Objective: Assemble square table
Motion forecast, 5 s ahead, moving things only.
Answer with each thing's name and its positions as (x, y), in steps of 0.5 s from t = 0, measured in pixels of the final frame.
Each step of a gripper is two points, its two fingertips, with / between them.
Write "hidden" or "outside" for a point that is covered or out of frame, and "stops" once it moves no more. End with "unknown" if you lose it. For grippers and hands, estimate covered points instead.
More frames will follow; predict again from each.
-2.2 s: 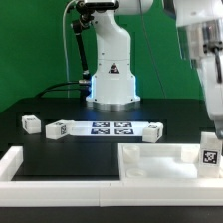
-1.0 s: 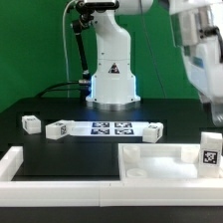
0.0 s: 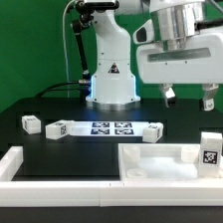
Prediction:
white table leg: (153, 132) (153, 132) (153, 132) (153, 132) (153, 132) (153, 132) (153, 132) (153, 132) (152, 132) (152, 132) (149, 115)
gripper: (180, 107)/(207, 109) (170, 110)/(203, 111) (144, 114)/(174, 115) (135, 114)/(165, 116) (129, 122)/(159, 122) (130, 126)/(159, 127) (136, 130)/(164, 132) (136, 132)/(161, 135) (140, 133)/(159, 135) (144, 134)/(155, 135) (140, 126)/(151, 127)

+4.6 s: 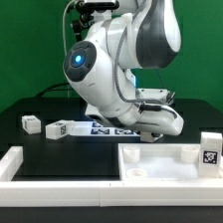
white table leg: (152, 132) (148, 111) (145, 103) (142, 103) (143, 105) (144, 108) (143, 115) (142, 126) (140, 137) (139, 144) (137, 149)
gripper: (144, 134)/(155, 135) (137, 120)/(149, 120) (137, 103)/(150, 102) (128, 89)/(144, 88) (127, 87)/(143, 85) (133, 90)/(152, 88) (133, 98)/(152, 97) (124, 108)/(144, 108) (130, 121)/(150, 122) (130, 129)/(149, 130) (129, 134)/(148, 134)

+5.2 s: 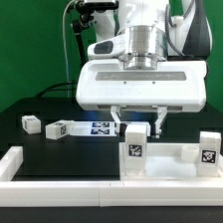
gripper: (128, 135)/(147, 136) (117, 135)/(158, 136) (116, 135)/(159, 136) (112, 131)/(155, 131) (115, 130)/(158, 129) (114, 139)/(157, 138) (126, 139)/(147, 140) (128, 139)/(142, 142) (134, 138)/(138, 143) (134, 136)/(140, 146) (123, 138)/(151, 146)

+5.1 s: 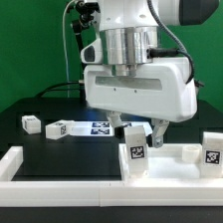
gripper: (122, 138)/(152, 145) (115, 141)/(155, 142) (112, 142)/(154, 142) (125, 142)/(142, 143) (131, 141)/(141, 144) (142, 141)/(142, 145) (142, 140)/(145, 148) (132, 138)/(158, 145) (126, 141)/(165, 144) (134, 142)/(150, 144) (138, 144)/(139, 150)

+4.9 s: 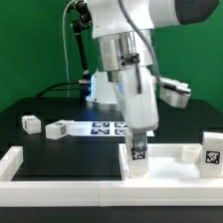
gripper: (136, 144)/(140, 149) (141, 144)/(142, 149) (130, 140)/(156, 148) (121, 143)/(160, 146) (128, 144)/(147, 147) (129, 144)/(137, 149) (142, 145)/(136, 150) (139, 141)/(147, 152) (130, 143)/(159, 151) (130, 146)/(157, 150) (135, 146)/(148, 150)

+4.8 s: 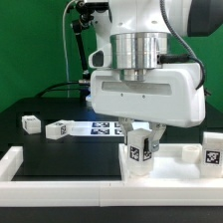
gripper: (134, 146)/(149, 150) (138, 147)/(143, 151) (149, 148)/(142, 152) (137, 147)/(151, 152) (127, 148)/(155, 152) (131, 149)/(145, 152) (139, 149)/(139, 153) (148, 150)/(138, 155) (139, 148)/(148, 156) (124, 149)/(153, 155) (129, 150)/(143, 154)

